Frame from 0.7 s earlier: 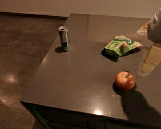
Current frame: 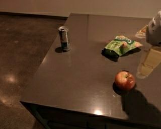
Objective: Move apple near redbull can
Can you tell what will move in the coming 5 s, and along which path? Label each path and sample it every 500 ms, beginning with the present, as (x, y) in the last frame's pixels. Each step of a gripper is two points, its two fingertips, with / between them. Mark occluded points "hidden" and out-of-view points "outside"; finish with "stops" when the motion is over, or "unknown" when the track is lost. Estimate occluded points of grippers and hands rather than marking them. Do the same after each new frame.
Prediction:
red apple: (125, 81) (125, 81) (125, 81) (125, 81) (125, 81) (120, 77) (114, 73) (106, 68) (94, 60) (84, 56) (77, 54)
robot gripper: (139, 77)/(136, 36) (136, 87)/(133, 46) (133, 96)/(130, 57) (127, 99)/(126, 62) (122, 99)/(123, 68) (116, 92)/(118, 65) (110, 85)/(114, 63) (102, 77)/(106, 59) (89, 69)/(94, 52) (80, 65)/(85, 49) (73, 62)/(78, 46)

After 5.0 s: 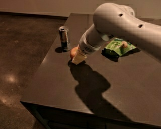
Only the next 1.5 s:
red apple: (77, 54) (74, 52) (71, 50) (70, 49)
robot gripper: (73, 62)/(78, 46) (71, 61)/(75, 45) (68, 59)/(72, 44) (67, 58)/(70, 43)

